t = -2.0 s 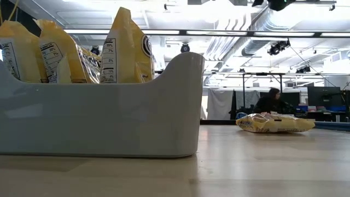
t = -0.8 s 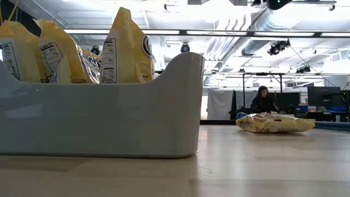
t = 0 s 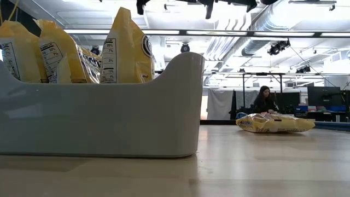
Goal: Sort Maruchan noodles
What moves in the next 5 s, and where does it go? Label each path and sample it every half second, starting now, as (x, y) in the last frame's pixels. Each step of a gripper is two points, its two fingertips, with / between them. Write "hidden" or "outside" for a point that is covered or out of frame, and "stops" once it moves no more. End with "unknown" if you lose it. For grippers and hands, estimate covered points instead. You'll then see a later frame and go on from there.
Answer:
robot's left gripper: outside outside outside outside (180, 29)/(183, 25) (187, 66)/(191, 64) (182, 81)/(186, 80) (182, 93)/(186, 91) (183, 95)/(190, 92) (182, 96)/(186, 94) (179, 95)/(190, 92)
robot's right gripper: outside outside outside outside/(194, 7) (226, 21)/(228, 26) (233, 29)/(233, 29) stops

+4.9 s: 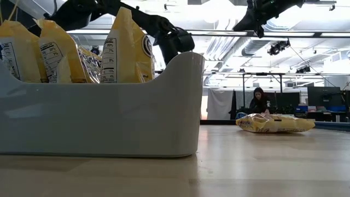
yellow ramen packet: (275, 123) (275, 123) (275, 123) (275, 123) (275, 123) (275, 123) (275, 123) (273, 123) (270, 123) (266, 122) (263, 122)
robot's left gripper: (180, 96)/(189, 93) (182, 94)/(188, 92) (188, 76)/(193, 75) (189, 92)/(191, 91) (199, 70)/(199, 70) (206, 52)/(206, 52) (179, 45)/(179, 45) (176, 39)/(176, 39) stops
robot's right gripper: (234, 30)/(234, 30) (234, 30)/(234, 30) (234, 31)/(234, 31) (234, 31)/(234, 31) (238, 28)/(238, 28) (233, 40)/(233, 40) (262, 67)/(262, 67) (284, 96)/(305, 101) (265, 117)/(286, 126) (275, 108)/(295, 113) (273, 120)/(287, 126)

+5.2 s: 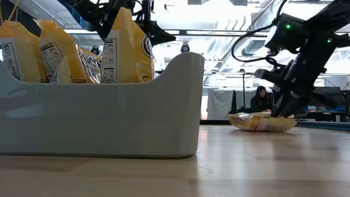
yellow ramen packet: (262, 122) (256, 122) (255, 122) (255, 122) (255, 123) (254, 124) (247, 123) (238, 120) (226, 103) (220, 93) (219, 88)
robot's left gripper: (176, 39)/(176, 39) (175, 40)/(175, 37) (172, 49)/(173, 46) (172, 49)/(173, 46) (172, 49)/(173, 46) (172, 49)/(173, 47) (172, 49)/(173, 47) (173, 51)/(174, 49) (190, 63)/(193, 55) (199, 72)/(204, 62) (199, 79)/(204, 71)
robot's right gripper: (273, 120)/(277, 121) (265, 109)/(265, 109) (251, 75)/(251, 76) (266, 86)/(286, 92) (267, 115)/(289, 124) (255, 112)/(273, 124) (245, 121)/(257, 130) (238, 114)/(239, 115) (220, 81)/(220, 81) (214, 66)/(214, 66) (213, 61)/(213, 61)

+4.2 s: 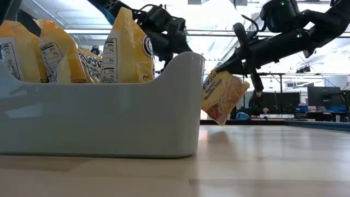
yellow ramen packet: (221, 96) (220, 91) (218, 86) (217, 82) (217, 80) (210, 68) (195, 42) (179, 14) (172, 7) (166, 16) (156, 30)
yellow ramen packet: (127, 82) (127, 82) (127, 82) (127, 82) (127, 82) (127, 82) (127, 82) (127, 82) (127, 82) (125, 82) (118, 83)
robot's left gripper: (195, 71)/(199, 61) (199, 72)/(203, 64) (202, 78)/(206, 70) (210, 80)/(213, 72) (211, 78)/(213, 74) (206, 68)/(207, 64) (186, 48)/(186, 43) (172, 28)/(176, 22) (180, 2)/outside (159, 22)/(171, 17) (144, 30)/(156, 27)
robot's right gripper: (216, 72)/(216, 72) (213, 64)/(213, 64) (212, 59)/(212, 59) (211, 56)/(211, 56) (211, 56)/(211, 56) (212, 38)/(213, 46) (233, 40)/(234, 44) (238, 49)/(238, 49) (241, 55)/(241, 55) (242, 59)/(242, 59) (242, 59)/(242, 59)

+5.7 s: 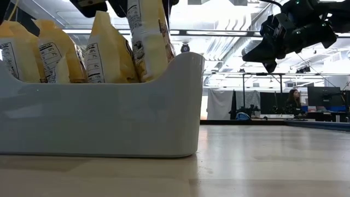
yellow ramen packet: (152, 46) (158, 49) (162, 57) (163, 76) (177, 82) (183, 83) (181, 83) stops
white plastic bin: (96, 112) (96, 112) (97, 112) (100, 112) (118, 112) (122, 112) stops
yellow ramen packet: (114, 83) (114, 83) (114, 83) (118, 84) (131, 85) (135, 85) stops
yellow ramen packet: (71, 85) (71, 85) (72, 85) (76, 86) (91, 87) (95, 88) stops
yellow ramen packet: (32, 85) (32, 85) (33, 85) (37, 86) (57, 87) (61, 88) stops
robot's left gripper: (149, 49)/(161, 46) (156, 51)/(168, 47) (162, 70)/(175, 67) (159, 77)/(171, 74) (176, 88)/(196, 83) (177, 57)/(201, 47) (178, 26)/(189, 19) (199, 16)/(199, 16) (213, 21)/(213, 21) (183, 23)/(183, 23) (166, 35)/(166, 35)
robot's right gripper: (242, 59)/(242, 59) (242, 59)/(242, 59) (243, 60)/(243, 60) (243, 60)/(243, 60) (243, 59)/(243, 59) (243, 59)/(243, 59) (243, 60)/(243, 60) (243, 64)/(243, 64) (243, 58)/(243, 58) (278, 54)/(278, 56) outside

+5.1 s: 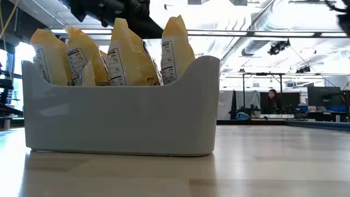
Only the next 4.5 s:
red ramen packet: hidden hidden hidden hidden (345, 135) (332, 132) (320, 129) (317, 128) (309, 128) (293, 114)
robot's right gripper: outside outside outside outside outside outside outside outside (343, 140)/outside (335, 121)/(337, 122)

